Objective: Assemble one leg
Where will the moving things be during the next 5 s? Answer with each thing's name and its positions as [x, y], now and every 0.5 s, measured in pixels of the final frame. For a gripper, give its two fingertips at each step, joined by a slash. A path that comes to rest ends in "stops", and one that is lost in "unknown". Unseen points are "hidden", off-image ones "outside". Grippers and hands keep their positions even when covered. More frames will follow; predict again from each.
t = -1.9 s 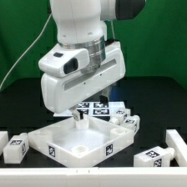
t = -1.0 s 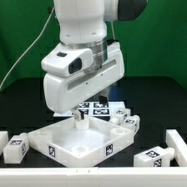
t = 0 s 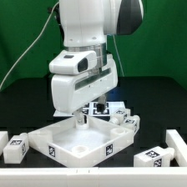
white square tabletop: [81, 140] [81, 140] [81, 141] [82, 142] [88, 145] [95, 149] [105, 150] [115, 150] stops
white table leg with tags: [154, 159] [154, 159] [154, 159] [154, 159] [154, 159] [155, 159] [163, 159] [170, 159] stops
gripper: [83, 123]/[99, 112] [86, 133]/[100, 121] [91, 131]/[97, 126] [93, 129]/[94, 128] [93, 130]/[94, 129] [94, 133]/[94, 132] [95, 135]/[96, 134] [104, 134]/[104, 133] [83, 127]/[84, 118] [61, 125]/[68, 116] [32, 121]/[57, 114]

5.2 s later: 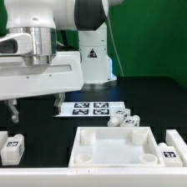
white table leg with tags: [13, 150] [13, 150] [13, 150] [13, 150] [13, 150] [13, 150] [14, 149] [24, 146] [30, 143] [39, 139] [52, 134]
gripper: [22, 121]/[52, 115] [23, 120]/[56, 116] [8, 131]/[45, 129] [10, 136]/[47, 133] outside/[32, 139] [0, 152]/[35, 148] [3, 156]/[37, 151] [18, 154]/[32, 152] [23, 152]/[38, 150] [28, 145]/[42, 144] [46, 141]/[60, 140]

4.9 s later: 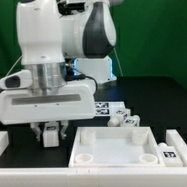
white table leg with tags: [51, 134] [56, 137] stops
gripper: [43, 141]/[56, 140] [43, 141]/[62, 140] [35, 132]/[65, 129] [44, 132]/[74, 127] [43, 114]/[74, 111] [43, 117]/[74, 114] [34, 115]/[64, 116] [38, 114]/[68, 114] [44, 113]/[73, 111] [40, 123]/[70, 120] [39, 126]/[70, 122]

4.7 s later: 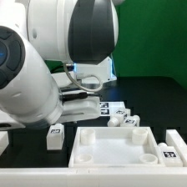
white table leg with tags: [56, 137] [56, 137] [56, 137] [56, 137] [55, 137] [59, 121] [67, 100] [71, 101] [83, 98] [118, 110] [119, 114]
gripper: [39, 125]/[69, 121] [41, 130]/[71, 127] [38, 134]/[68, 130] [36, 138]/[66, 135] [43, 139]/[61, 137] [48, 126]/[61, 124] [62, 97]/[75, 95] [68, 98]/[82, 96] [75, 92]/[90, 90] [108, 103]/[123, 101] [111, 103]/[127, 102]

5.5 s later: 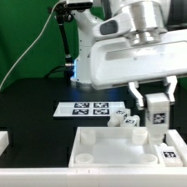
white table leg with tags: [157, 118] [158, 120] [155, 128] [151, 135] [151, 140] [150, 140] stops
gripper: [146, 107]/[163, 105] [149, 109]/[165, 107] [141, 120]/[157, 118] [141, 125]/[157, 123] [142, 131]/[158, 129] [133, 132]/[166, 128] [136, 122]/[173, 117] [132, 126]/[170, 119] [123, 125]/[162, 119] [130, 127]/[169, 123] [132, 128]/[164, 125]

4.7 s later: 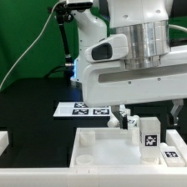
white table leg with tags: [150, 140] [149, 140] [149, 140] [152, 140] stops
gripper: [128, 128]/[167, 124] [138, 127]/[158, 125] [140, 127]/[157, 126] [144, 126]/[159, 128] [152, 125]/[162, 129] [141, 124]/[171, 130] [137, 126]/[175, 128] [142, 128]/[180, 125] [141, 130]/[171, 125] [147, 129]/[163, 127] [146, 128]/[163, 128]

